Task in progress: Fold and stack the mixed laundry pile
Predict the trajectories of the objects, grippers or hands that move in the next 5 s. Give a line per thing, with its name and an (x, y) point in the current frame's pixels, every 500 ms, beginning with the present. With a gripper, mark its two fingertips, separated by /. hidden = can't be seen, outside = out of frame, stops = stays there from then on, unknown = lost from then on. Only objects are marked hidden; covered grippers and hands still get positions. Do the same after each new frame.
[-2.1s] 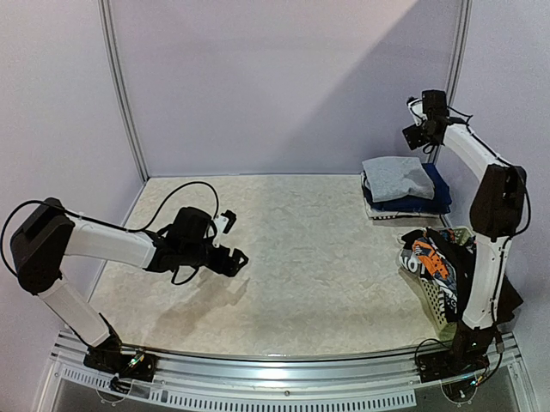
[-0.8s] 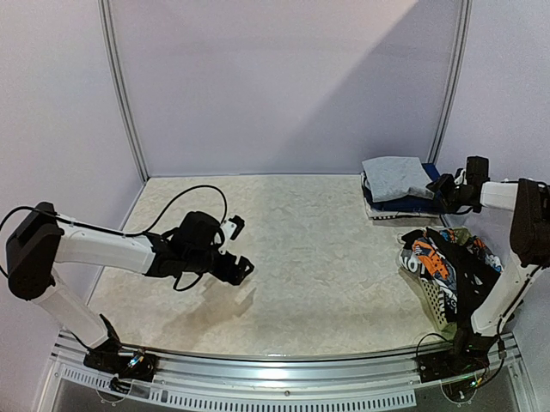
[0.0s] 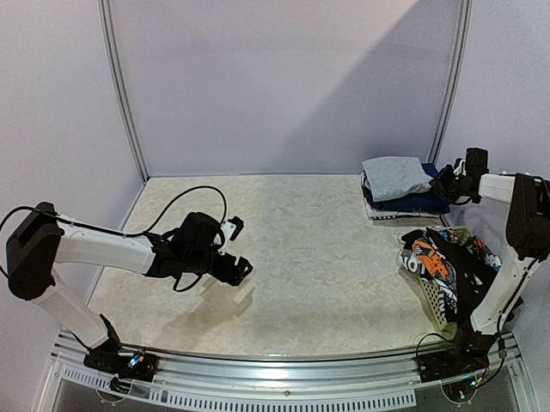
robot's left gripper: (226, 256)/(252, 269) (225, 257)/(251, 270) (224, 253)/(250, 267) (212, 243)/(242, 257) (207, 237)/(238, 250) (211, 241)/(241, 254) (215, 241)/(244, 254) (219, 246)/(247, 260) stops
robot's right gripper: (431, 182)/(431, 182) (442, 176)/(442, 177) (437, 188)/(447, 198) (419, 161)/(440, 171) (425, 218)/(445, 224) (430, 231)/(446, 235) (426, 223)/(440, 226) (402, 238)/(421, 237) (405, 238)/(429, 233) (432, 225)/(448, 225) (436, 234)/(441, 234)

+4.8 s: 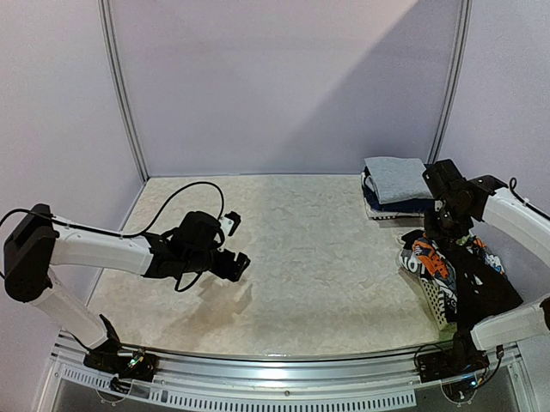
black button-up shirt: (478, 284) (474, 276) (412, 212) (365, 178) (350, 188) (336, 198) (303, 203) (290, 218) (283, 242) (274, 252) (271, 253)
robot's left gripper: (222, 249)/(249, 263) (222, 249)/(249, 263) (219, 243)/(247, 256) (231, 234)/(253, 254) (282, 211)/(301, 248) (311, 210)/(312, 213) (295, 190)/(295, 190) (280, 113)/(280, 114) (277, 201)/(277, 201) (271, 230)/(278, 232) (242, 199)/(264, 209)
robot's right gripper: (432, 231)/(445, 231) (444, 225)/(444, 225) (434, 96)/(434, 96) (350, 116)/(351, 116) (320, 108)/(320, 108) (321, 110)/(321, 110) (317, 117)/(346, 115) (350, 123)/(391, 121) (339, 216)/(361, 207) (307, 252)/(325, 246) (311, 261)/(326, 257)

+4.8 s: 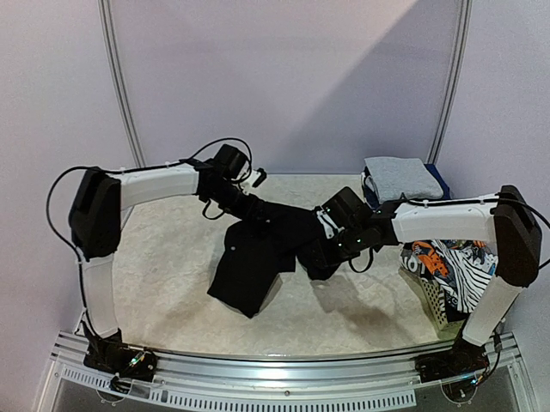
black button-up shirt: (271, 253) (271, 253) (271, 253) (277, 246) (285, 257) (287, 270) (281, 275) (271, 271) (260, 265) (258, 267) (258, 269)
robot's left gripper: (249, 213)/(266, 220) (241, 241)/(264, 261) (240, 285)/(261, 305) (242, 282)/(242, 282) (192, 186)/(192, 186) (196, 233)/(196, 233) (183, 239)/(187, 240) (194, 218)/(194, 218) (181, 192)/(181, 192) (185, 205)/(191, 206) (152, 197)/(178, 199)
robot's right gripper: (311, 260)/(325, 256) (315, 266)/(333, 261) (317, 272)/(326, 270) (327, 270)/(327, 270) (368, 183)/(368, 183) (353, 234)/(353, 234) (333, 230)/(355, 222) (308, 254)/(336, 239) (313, 241)/(339, 237) (301, 239)/(326, 236) (304, 241)/(331, 236)

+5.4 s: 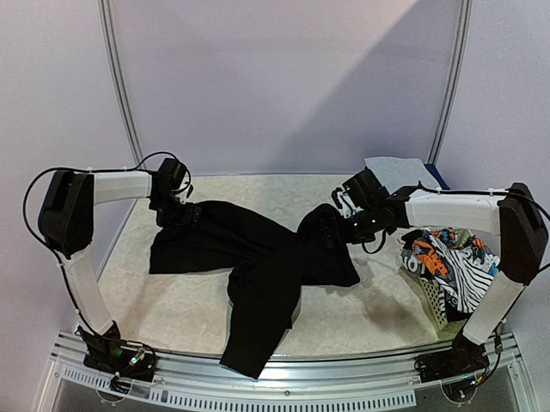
black button-up shirt: (258, 269) (258, 269) (259, 267) (282, 259) (286, 270) (287, 277) (286, 277) (286, 277) (286, 277) (282, 270) (280, 266)
robot's left gripper: (175, 225)/(199, 227) (183, 224)/(199, 225) (191, 222)/(191, 222) (168, 209)/(168, 209) (159, 250)/(175, 249) (188, 246)/(205, 251) (232, 298)/(246, 315) (238, 342)/(250, 362) (256, 355)/(256, 355) (269, 299)/(269, 299) (276, 265)/(276, 265)
robot's right gripper: (319, 239)/(348, 236) (321, 228)/(346, 229) (324, 226)/(324, 226) (371, 217)/(371, 217) (379, 241)/(399, 244) (340, 257)/(366, 249) (319, 284)/(350, 266) (334, 275)/(368, 260) (340, 278)/(373, 262) (330, 273)/(360, 254) (303, 282)/(321, 259)

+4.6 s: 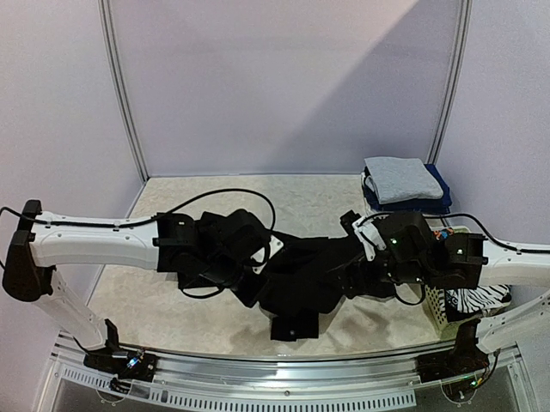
black button-up shirt: (282, 269) (280, 266) (281, 265) (287, 263) (293, 262) (293, 262) (293, 262) (295, 257) (302, 235) (311, 203) (287, 220)
robot's left gripper: (270, 292)/(270, 292) (276, 264)/(276, 264) (270, 254)/(279, 262) (198, 231)/(213, 235) (193, 266)/(205, 268) (185, 250)/(199, 251) (199, 254)/(203, 254) (201, 250)/(201, 250) (184, 217)/(184, 217) (167, 177)/(167, 177) (175, 169)/(175, 169)
robot's right gripper: (327, 275)/(355, 254) (302, 281)/(319, 261) (311, 254)/(311, 254) (363, 223)/(363, 222) (371, 233)/(371, 233) (375, 231)/(375, 231) (376, 232)/(376, 231) (380, 228)/(380, 228) (403, 160)/(403, 160) (430, 42)/(431, 42) (367, 52)/(368, 52)

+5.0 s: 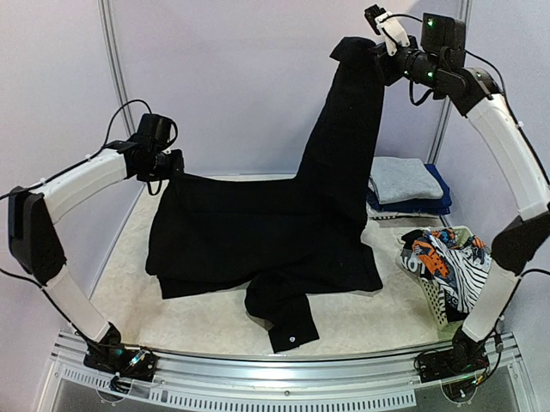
black button-up shirt: (288, 219) (275, 233) (266, 242) (263, 245) (263, 245) (263, 245) (263, 245) (262, 246) (260, 246) (261, 246) (265, 244)
robot's left gripper: (173, 169)/(173, 169) (190, 178)/(190, 178) (184, 182)/(196, 178) (163, 190)/(190, 183) (154, 244)/(180, 242) (144, 282)/(163, 278) (156, 290)/(167, 288) (164, 285)/(164, 285) (151, 278)/(151, 278) (150, 278)/(150, 278) (142, 260)/(142, 260)
robot's right gripper: (368, 52)/(368, 52) (333, 107)/(333, 107) (324, 120)/(344, 106) (334, 133)/(361, 128) (334, 189)/(365, 187) (349, 231)/(380, 231) (349, 238)/(380, 238) (339, 250)/(368, 250) (341, 269)/(366, 268) (354, 272)/(362, 272) (363, 235)/(363, 235)

